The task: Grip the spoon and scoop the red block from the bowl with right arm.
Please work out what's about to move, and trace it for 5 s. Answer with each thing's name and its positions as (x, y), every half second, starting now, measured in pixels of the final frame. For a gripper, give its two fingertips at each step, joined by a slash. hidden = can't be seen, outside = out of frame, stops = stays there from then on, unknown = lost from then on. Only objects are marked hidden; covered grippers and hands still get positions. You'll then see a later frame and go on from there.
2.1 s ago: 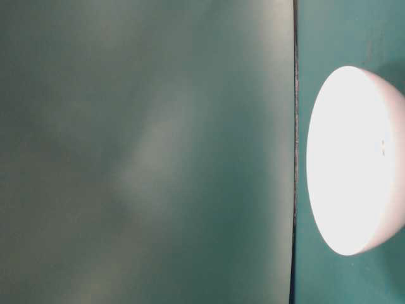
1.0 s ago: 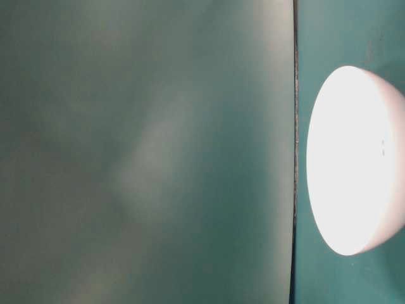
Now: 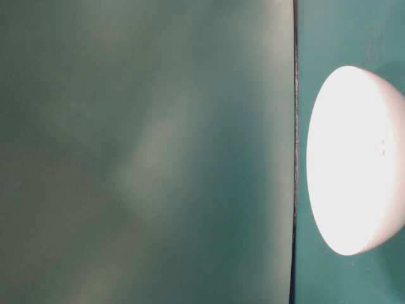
pink plastic spoon: hidden hidden hidden hidden hidden (347, 6) (179, 51) (174, 54) (226, 73) (294, 100) (313, 95)
robot's right gripper: outside outside outside outside outside outside outside outside outside (232, 49)/(249, 36) (261, 59)/(267, 45)

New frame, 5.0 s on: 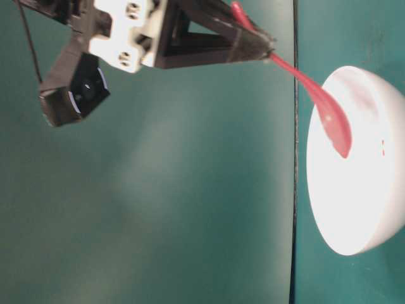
pink plastic spoon: (310, 96) (342, 88) (341, 93) (334, 91) (348, 93) (352, 122) (353, 145) (350, 159) (344, 171) (332, 176) (295, 133)
red block: (389, 148) (389, 148) (389, 148) (389, 149) (390, 156) (388, 183) (384, 205) (377, 220) (372, 227) (376, 200) (382, 165)
robot's right gripper: (258, 59)/(265, 45) (299, 59)/(298, 45) (282, 65)/(281, 51) (280, 67)/(279, 52) (301, 65)/(296, 50) (307, 101)/(302, 83) (307, 133)/(305, 112) (304, 144)/(304, 121) (293, 159)/(296, 135) (270, 159)/(278, 139) (207, 125)/(223, 108)

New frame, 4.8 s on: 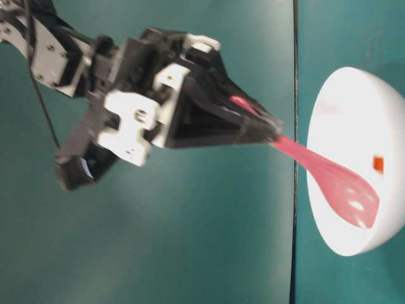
pink plastic spoon: (325, 174) (248, 71) hidden hidden hidden hidden hidden hidden hidden hidden hidden
robot's right gripper: (260, 149)/(269, 129) (175, 1)/outside outside outside outside outside outside outside outside outside outside

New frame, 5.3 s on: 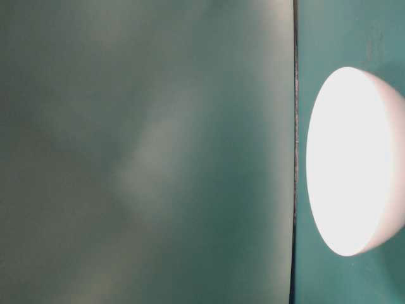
pink plastic spoon: hidden hidden hidden hidden hidden (293, 87) (345, 114) (348, 91) (353, 132) (345, 154) (324, 163)
red block: hidden hidden hidden hidden hidden hidden hidden hidden (380, 195) (368, 208) (339, 213)
robot's right gripper: outside outside outside outside outside (231, 38)/(235, 42) (282, 75)/(276, 73) (295, 59)/(287, 60) (298, 105)/(290, 100) (280, 144)/(274, 133) (279, 127)/(277, 116)

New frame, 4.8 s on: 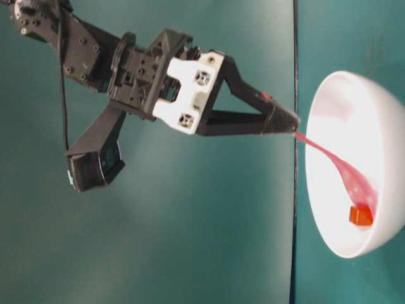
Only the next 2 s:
pink plastic spoon: (340, 166) (302, 159) (216, 138) (142, 139) (142, 139)
red block: (361, 215) (311, 210) (216, 180) (143, 181) (142, 181)
robot's right gripper: (287, 135)/(282, 125) (260, 113)/(263, 104) (180, 74)/(194, 72) (94, 67)/(120, 69) (95, 67)/(121, 69)

